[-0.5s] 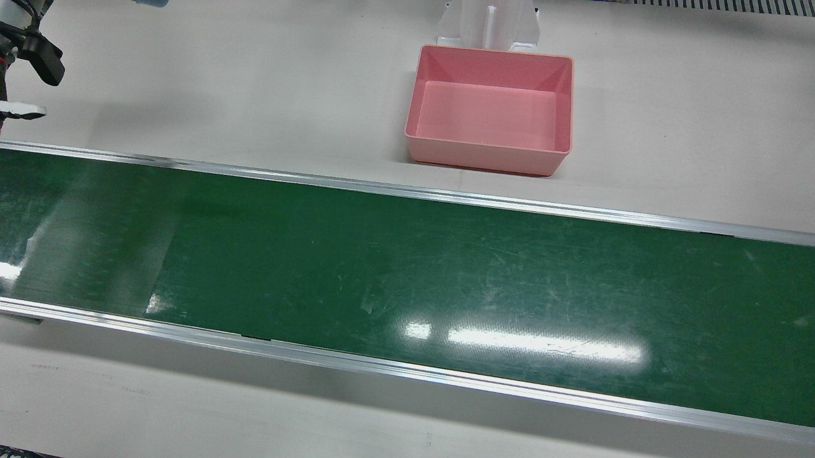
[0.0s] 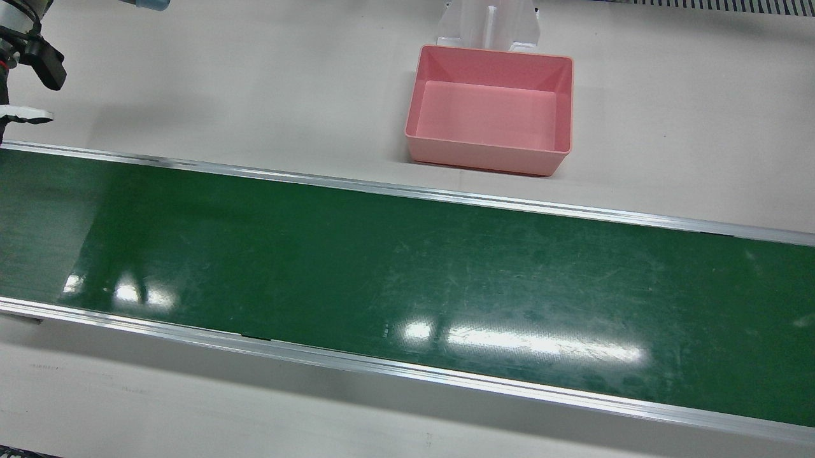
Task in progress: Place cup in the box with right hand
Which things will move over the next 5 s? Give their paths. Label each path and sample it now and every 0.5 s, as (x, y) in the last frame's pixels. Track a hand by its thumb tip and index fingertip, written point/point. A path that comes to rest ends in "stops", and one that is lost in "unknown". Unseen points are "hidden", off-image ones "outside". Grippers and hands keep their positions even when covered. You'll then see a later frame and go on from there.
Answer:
light blue plastic cup: hidden hidden hidden hidden (705, 307) (644, 297) (528, 279) (437, 267) (349, 256) (294, 249) (239, 242)
five-fingered robot hand: (53, 118)/(0, 219) (61, 136)/(5, 239) (69, 154)/(10, 259) (77, 162)/(16, 271) (85, 156)/(23, 271) (93, 156)/(32, 271) (101, 159)/(43, 270) (105, 157)/(49, 269) (108, 155)/(55, 268) (111, 161)/(58, 270) (113, 166)/(61, 271)

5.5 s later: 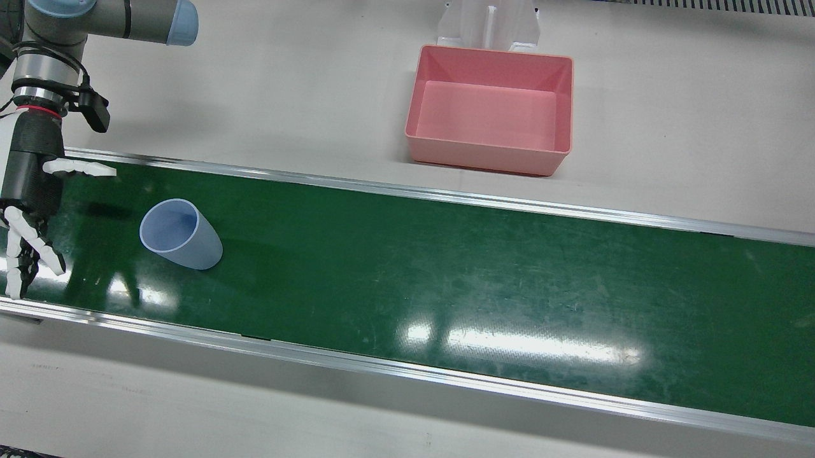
light blue plastic cup: (181, 234) (96, 196) (39, 156) (197, 99) (355, 42) (412, 25) (438, 22) (442, 73) (440, 91) stops
five-fingered robot hand: (116, 172)/(64, 272) (90, 174)/(49, 232) (83, 168)/(56, 188) (230, 104)/(226, 125) (376, 41)/(397, 62) (418, 18)/(456, 52) (429, 9)/(481, 58) (398, 2)/(454, 62) (276, 29)/(311, 102) (119, 70)/(122, 156) (17, 97)/(0, 191)

